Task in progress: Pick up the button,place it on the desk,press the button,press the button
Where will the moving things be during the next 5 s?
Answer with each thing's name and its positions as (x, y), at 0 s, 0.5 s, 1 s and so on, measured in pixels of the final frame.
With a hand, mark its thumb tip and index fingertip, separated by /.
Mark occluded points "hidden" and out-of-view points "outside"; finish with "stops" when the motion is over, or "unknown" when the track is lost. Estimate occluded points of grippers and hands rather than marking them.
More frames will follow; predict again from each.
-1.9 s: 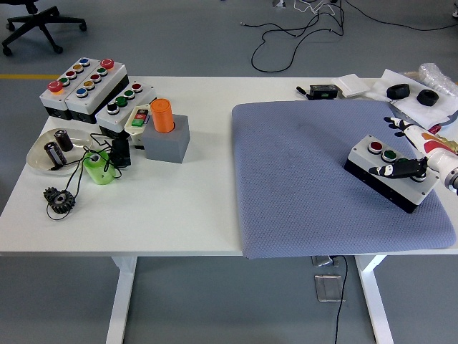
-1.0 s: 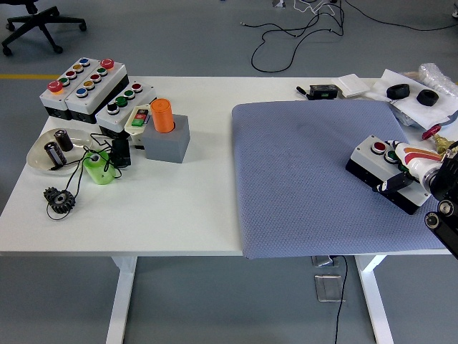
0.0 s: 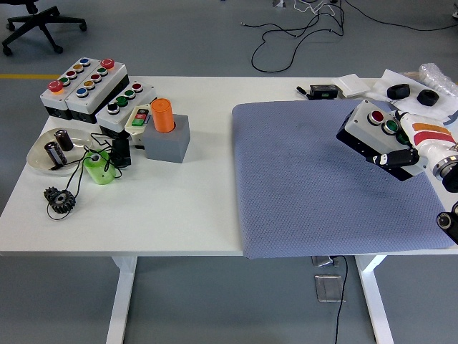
white and black button box: (384, 140) (346, 166) (325, 185) (332, 189) (338, 194) (339, 193) (337, 192) (337, 189) stops
five-fingered robot hand: (366, 159)/(391, 115) (339, 189)/(338, 142) (323, 210)/(306, 162) (330, 212)/(312, 167) (336, 217)/(317, 173) (346, 211)/(318, 161) (332, 208)/(299, 155) (316, 205)/(286, 149) (307, 199)/(284, 139) (310, 186)/(298, 129) (312, 183)/(313, 146)

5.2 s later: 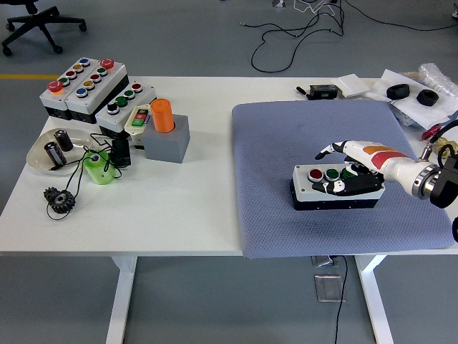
five-fingered robot hand: (313, 186)/(316, 158) (308, 195)/(313, 173) (312, 197)/(317, 175) (317, 190)/(323, 168) (327, 187)/(333, 167) (329, 192)/(336, 172) (335, 180)/(343, 161) (350, 145)/(355, 131) (392, 110)/(399, 94) (421, 115)/(435, 89) (439, 123)/(452, 101)

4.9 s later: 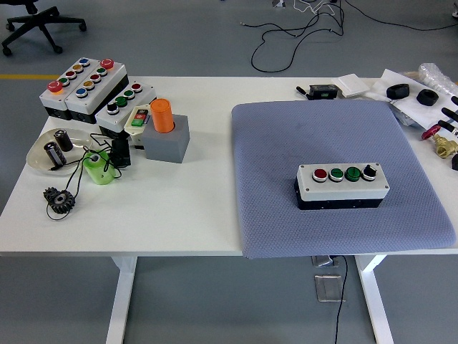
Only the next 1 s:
five-fingered robot hand: (439, 123)/(452, 99) (442, 124)/(452, 108) (447, 123)/(455, 111)

